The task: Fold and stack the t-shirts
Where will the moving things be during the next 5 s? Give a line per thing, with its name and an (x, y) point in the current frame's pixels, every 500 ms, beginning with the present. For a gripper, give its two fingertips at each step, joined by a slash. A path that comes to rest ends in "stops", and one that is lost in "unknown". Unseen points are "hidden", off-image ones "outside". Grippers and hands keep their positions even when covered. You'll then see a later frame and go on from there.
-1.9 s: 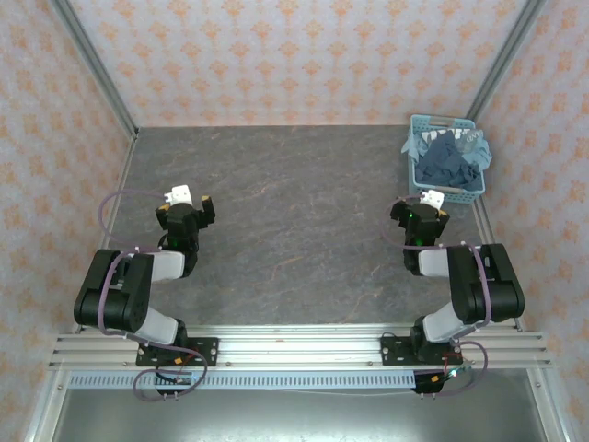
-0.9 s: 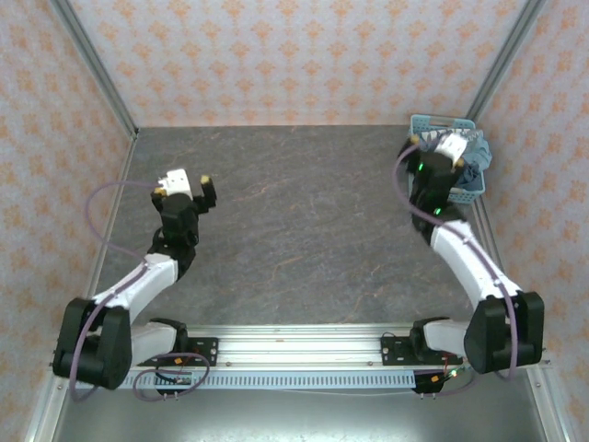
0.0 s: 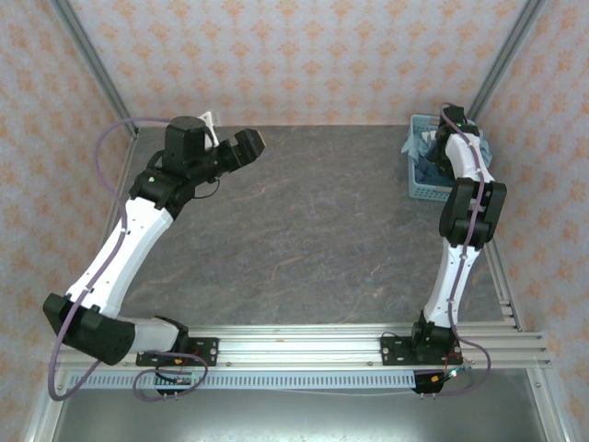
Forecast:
dark blue t-shirt: (446, 165) (445, 165) (435, 126) (345, 139) (257, 198) (241, 219) (311, 170) (301, 199) (294, 207) stops
robot's left gripper: (233, 154)/(260, 140) (229, 159)/(254, 146) (225, 166)/(251, 152) (204, 172)/(233, 158) (177, 187)/(209, 170) (187, 200)/(216, 187) (190, 194)/(218, 181) (189, 193)/(217, 180) (243, 205)/(274, 204) (305, 217)/(330, 232) (308, 208)/(327, 220)
robot's right gripper: (440, 163)/(457, 176) (456, 145)/(456, 145) (451, 56)/(451, 56) (352, 39)/(353, 39) (252, 178)/(252, 178) (273, 173)/(273, 173) (322, 84)/(323, 84) (229, 156)/(239, 155) (334, 164)/(349, 172) (385, 206)/(399, 219) (371, 240)/(382, 253)

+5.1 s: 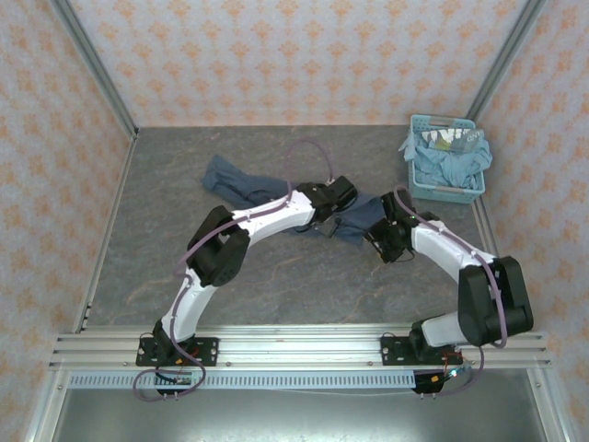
dark blue t-shirt: (294, 203) (295, 204) (296, 205) (297, 204) (299, 201) (294, 192) (279, 186) (279, 187) (278, 187) (276, 190) (272, 194)
robot's left gripper: (306, 211)/(325, 224) (287, 197)/(308, 207) (286, 205)/(299, 216) (293, 190)/(293, 190) (250, 161)/(250, 161) (190, 128)/(190, 128) (202, 117)/(218, 109) (198, 240)/(217, 232) (224, 263)/(239, 257) (201, 245)/(201, 245) (195, 247)/(195, 247)
robot's right gripper: (368, 239)/(378, 252) (359, 236)/(361, 238) (368, 239)/(368, 239) (378, 235)/(378, 235) (398, 227)/(398, 227) (428, 167)/(428, 167) (371, 146)/(385, 156) (368, 195)/(385, 205) (360, 206)/(378, 216) (381, 211)/(397, 224) (366, 226)/(373, 232)

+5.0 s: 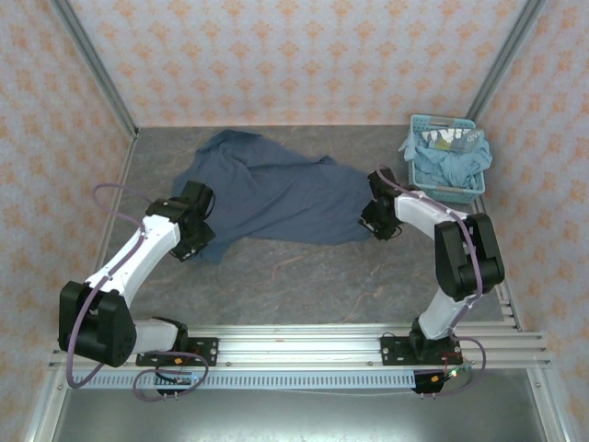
dark blue t-shirt: (272, 194) (272, 195) (277, 199) (279, 199) (279, 199) (275, 196) (253, 183) (248, 197) (258, 171) (270, 105) (281, 187)
robot's left gripper: (195, 247)/(195, 247) (195, 246)/(195, 246) (195, 245)/(195, 245) (197, 244)/(197, 244) (199, 244)/(199, 244) (203, 208)/(203, 208) (144, 151)/(144, 151) (132, 86)/(132, 86) (157, 50)/(157, 50) (160, 104)/(160, 104) (217, 265)/(217, 265)
robot's right gripper: (366, 226)/(373, 232) (373, 227)/(373, 227) (382, 228)/(382, 228) (376, 254)/(393, 265) (371, 258)/(381, 265) (368, 197)/(368, 197) (383, 141)/(383, 141) (368, 117)/(368, 117) (372, 66)/(372, 66) (398, 85)/(398, 85) (386, 236)/(386, 236)

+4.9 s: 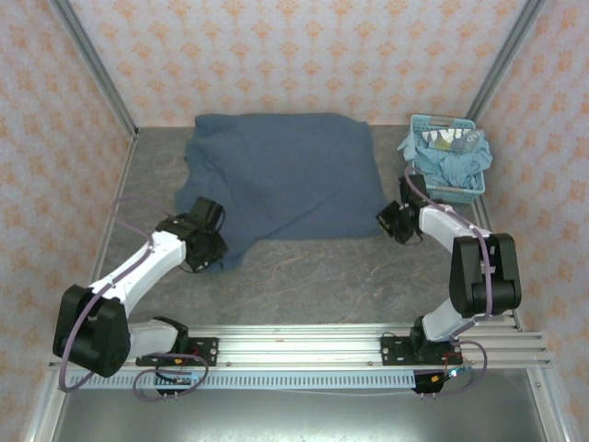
dark blue t-shirt: (279, 182) (288, 205) (290, 209) (292, 213) (294, 216) (295, 216) (297, 216) (297, 215) (297, 216) (297, 211) (296, 200)
robot's left gripper: (213, 255)/(213, 255) (216, 270)/(216, 270) (209, 283)/(209, 283) (211, 292)/(211, 292) (220, 299)/(220, 299) (257, 285)/(257, 285) (231, 297)/(231, 297) (230, 298)/(230, 298) (229, 299)/(229, 299) (240, 253)/(240, 253) (236, 204)/(236, 204)
robot's right gripper: (384, 225)/(384, 225) (397, 262)/(397, 262) (402, 267)/(403, 267) (407, 271)/(407, 271) (409, 274)/(410, 275) (410, 259)/(410, 259) (412, 264)/(422, 272) (410, 274)/(413, 278) (410, 275)/(410, 275) (408, 270)/(408, 270) (406, 239)/(406, 239)

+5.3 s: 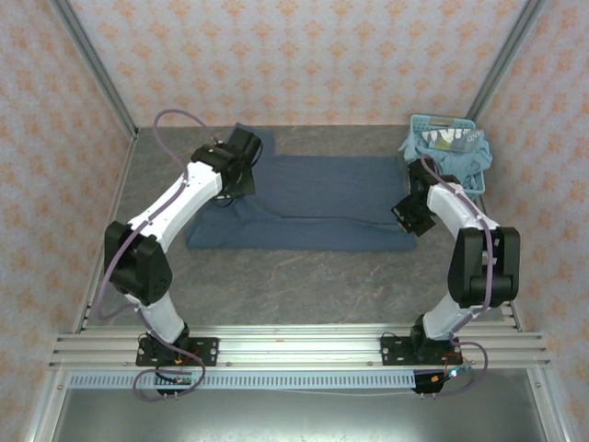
dark blue t-shirt: (295, 197) (295, 196) (295, 195) (295, 195) (295, 195) (295, 196) (284, 206) (274, 222) stops
robot's left gripper: (234, 190)/(234, 190) (238, 181)/(238, 181) (239, 181)/(239, 181) (217, 180)/(237, 177) (183, 254)/(198, 240) (190, 242)/(196, 236) (182, 239)/(182, 239) (161, 277)/(168, 271) (194, 247)/(209, 229) (214, 258)/(229, 243) (229, 235)/(239, 225)
robot's right gripper: (405, 227)/(405, 227) (403, 220)/(403, 220) (402, 216)/(402, 216) (393, 193)/(406, 205) (394, 229)/(409, 244) (396, 235)/(408, 247) (397, 241)/(397, 241) (388, 268)/(395, 273) (358, 233)/(373, 245) (326, 220)/(341, 231) (327, 220)/(342, 231)

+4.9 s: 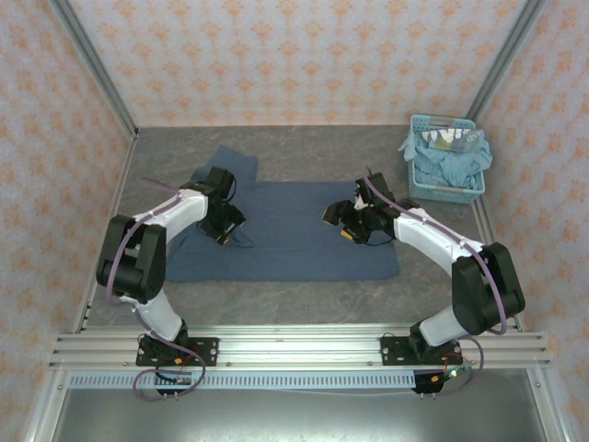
robot's left gripper: (227, 237)/(238, 226) (239, 227)/(239, 227) (251, 221)/(251, 221) (262, 208)/(262, 208) (245, 213)/(252, 210) (250, 219)/(257, 218) (250, 221)/(255, 220) (251, 221)/(255, 220) (253, 220)/(253, 220) (262, 217)/(262, 217) (251, 216)/(270, 215)
robot's right gripper: (326, 220)/(342, 231) (328, 219)/(343, 231) (332, 221)/(347, 232) (339, 222)/(353, 234) (340, 224)/(354, 236) (334, 220)/(349, 233) (329, 212)/(342, 225) (330, 212)/(342, 226) (329, 212)/(342, 226) (330, 212)/(342, 226) (350, 214)/(364, 228)

